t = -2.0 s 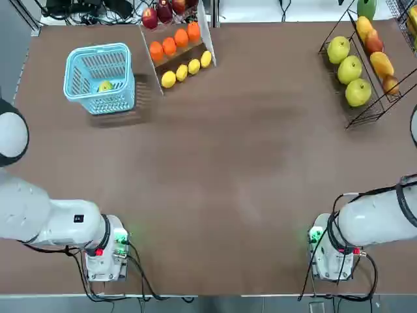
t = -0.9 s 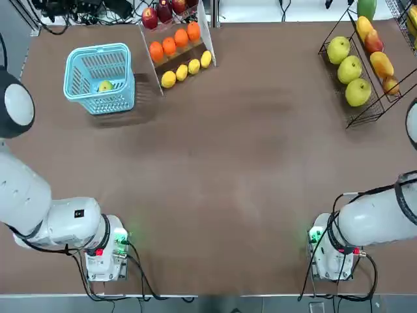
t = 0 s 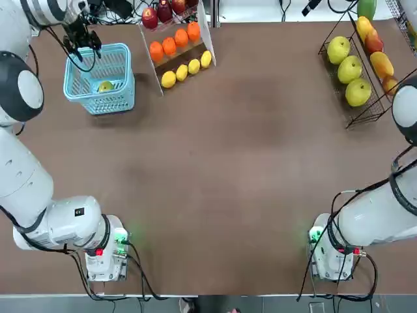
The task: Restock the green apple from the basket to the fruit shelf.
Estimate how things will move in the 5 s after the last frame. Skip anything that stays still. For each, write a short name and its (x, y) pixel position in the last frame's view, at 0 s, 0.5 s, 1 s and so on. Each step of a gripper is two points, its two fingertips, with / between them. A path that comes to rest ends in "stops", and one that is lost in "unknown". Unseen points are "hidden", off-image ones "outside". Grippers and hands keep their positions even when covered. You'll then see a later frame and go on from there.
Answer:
green apple: (106, 88) (106, 88) (106, 88) (106, 88) (106, 88) (105, 88) (104, 87) (104, 87) (103, 86) (100, 80) (94, 64)
left gripper: (81, 60)/(100, 57) (87, 77)/(106, 73) (91, 86)/(108, 82) (94, 91)/(110, 87) (95, 92)/(111, 89) (96, 92)/(111, 88) (95, 92)/(111, 88) (95, 90)/(111, 87) (96, 91)/(111, 86) (93, 84)/(108, 79) (86, 67)/(102, 61)
right gripper: (304, 15)/(311, 3) (294, 23)/(294, 7) (281, 18)/(280, 1) (277, 21)/(273, 3) (266, 24)/(262, 4) (257, 28)/(253, 5) (251, 31)/(247, 8) (249, 31)/(246, 7) (249, 28)/(247, 4) stops

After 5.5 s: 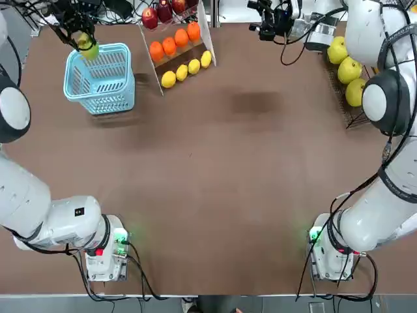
green apple: (88, 48) (133, 37) (177, 28) (207, 27) (220, 32) (232, 38) (237, 44) (239, 47) (241, 46) (253, 37) (270, 17)
left gripper: (78, 50)/(95, 43) (124, 42)/(139, 30) (168, 36)/(183, 17) (198, 37)/(213, 15) (212, 41)/(227, 22) (223, 46)/(239, 28) (228, 52)/(244, 34) (223, 54)/(245, 31) (211, 45)/(235, 25) (179, 35)/(202, 16) (143, 27)/(163, 9)
right gripper: (250, 27)/(248, 4) (249, 29)/(247, 7) (247, 34)/(245, 12) (244, 45)/(242, 24) (242, 51)/(241, 30) (240, 56)/(241, 35) (238, 60)/(240, 38) (237, 61)/(243, 41) (239, 60)/(245, 41) (252, 50)/(257, 31) (270, 29)/(274, 11)

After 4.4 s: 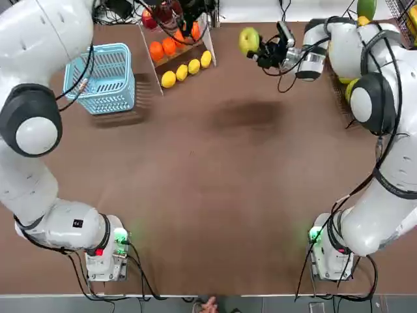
green apple: (250, 41) (268, 19) (281, 7) (291, 3) (303, 3) (321, 1) (341, 2) (366, 1) hidden hidden hidden
left gripper: (188, 37)/(212, 18) (143, 27)/(163, 9) outside outside outside outside outside outside outside outside outside
right gripper: (248, 55)/(253, 36) (267, 32)/(272, 13) (282, 17)/(282, 4) (292, 11)/(290, 0) (303, 10)/(302, 0) (317, 7)/(321, 0) (336, 6)/(344, 0) (360, 3)/(372, 0) outside outside outside

